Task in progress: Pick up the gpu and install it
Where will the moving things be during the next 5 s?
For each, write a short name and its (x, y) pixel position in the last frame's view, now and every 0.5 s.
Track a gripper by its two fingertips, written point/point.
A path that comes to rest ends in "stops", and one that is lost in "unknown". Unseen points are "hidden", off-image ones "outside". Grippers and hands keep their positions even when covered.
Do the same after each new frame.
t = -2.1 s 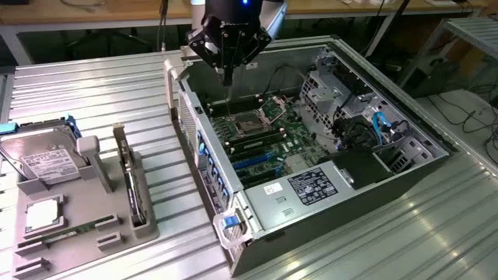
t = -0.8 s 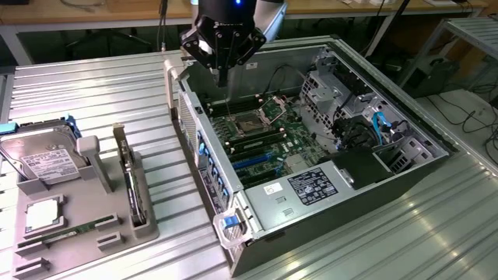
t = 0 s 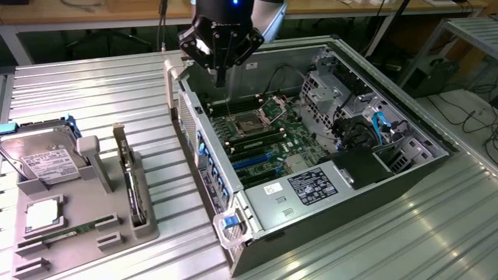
gripper: (219, 84)/(219, 84) (218, 84)/(218, 84) (217, 84)/(217, 84) (216, 84)/(216, 84) (216, 84)/(215, 84) (215, 85)/(214, 85) (214, 85)/(214, 85) (213, 85)/(213, 85) (212, 85)/(212, 85) stops

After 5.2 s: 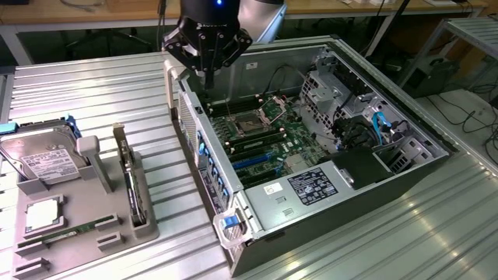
gripper: (208, 86)/(208, 86) (206, 86)/(206, 86) (204, 86)/(204, 87) (202, 87)/(201, 87) (200, 87)/(200, 87) (198, 88)/(198, 88) (197, 88)/(196, 88) (195, 88)/(195, 88) (193, 89)/(192, 89) (190, 89)/(190, 89) (189, 90)/(188, 90)

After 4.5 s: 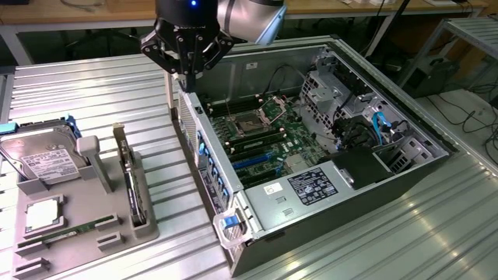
gripper: (190, 89)/(190, 89) (189, 90)/(188, 90) (187, 90)/(187, 90) (186, 90)/(185, 90) (184, 91)/(183, 91) (181, 91)/(181, 91) (178, 92)/(178, 92) (174, 93)/(174, 93) (165, 95)/(165, 95) (157, 98)/(156, 98) (150, 100)/(150, 100)

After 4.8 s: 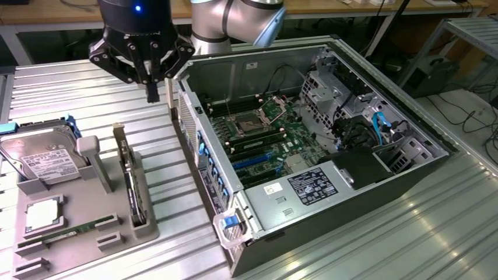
gripper: (153, 99)/(153, 99) (147, 102)/(147, 102) (140, 104)/(140, 104) (136, 106)/(135, 106) (132, 109)/(132, 109) (128, 112)/(128, 112) (124, 114)/(124, 115) (120, 117)/(119, 118) (113, 122)/(113, 122) stops

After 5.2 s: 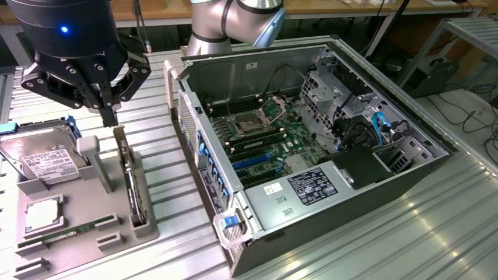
gripper: (112, 122)/(112, 122) (112, 122)/(111, 122) (120, 121)/(104, 124) (128, 118)/(94, 124) (131, 119)/(92, 127) (131, 121)/(92, 128) (131, 122)/(92, 129) stops

